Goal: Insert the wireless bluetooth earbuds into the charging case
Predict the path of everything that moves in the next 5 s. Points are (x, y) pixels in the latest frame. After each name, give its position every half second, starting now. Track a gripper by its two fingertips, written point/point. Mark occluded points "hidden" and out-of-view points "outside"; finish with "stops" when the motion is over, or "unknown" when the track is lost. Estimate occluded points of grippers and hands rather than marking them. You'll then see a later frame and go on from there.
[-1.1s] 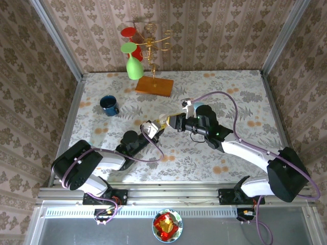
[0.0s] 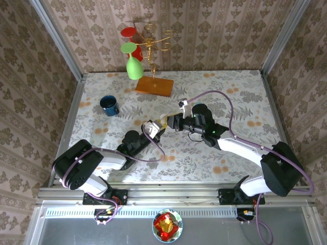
round white charging case: (163, 119) (163, 118) (165, 118) (165, 118) (165, 118) (164, 118) (162, 118) (160, 122) (162, 134) (162, 137) (162, 137)
robot's left gripper: (164, 122)/(165, 123) (164, 121)/(165, 122) (164, 121)/(165, 122) (165, 122)/(166, 123) (165, 122)/(167, 123) (165, 120)/(167, 122) (162, 120)/(164, 121) (159, 125)/(161, 126) (162, 135)/(163, 136) stops
robot's right gripper: (166, 118)/(168, 117) (165, 118)/(169, 117) (164, 120)/(167, 119) (167, 116)/(171, 115) (167, 120)/(170, 119) (164, 121)/(166, 121) (166, 120)/(170, 119) (169, 119)/(178, 115) (157, 119)/(168, 113) (160, 127)/(172, 122) (171, 131)/(182, 125)

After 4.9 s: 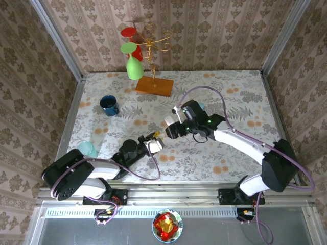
round white charging case: (161, 136) (167, 141) (166, 141) (166, 140) (175, 129) (178, 130) (176, 134) stops
robot's left gripper: (160, 134)/(161, 136) (165, 139)/(166, 141) (166, 140)/(166, 142) (165, 139)/(167, 143) (159, 131)/(166, 147) (162, 131)/(168, 148) (161, 134)/(167, 151) (130, 114)/(145, 126) (98, 118)/(117, 119) (99, 119)/(116, 119) (98, 116)/(116, 116)
robot's right gripper: (168, 131)/(179, 125) (174, 145)/(177, 132) (168, 145)/(169, 136) (168, 143)/(168, 138) (177, 133)/(179, 130) (176, 133)/(178, 133) (175, 133)/(182, 135) (187, 118)/(199, 117) (208, 115)/(226, 113) (219, 116)/(238, 116) (217, 113)/(234, 112)

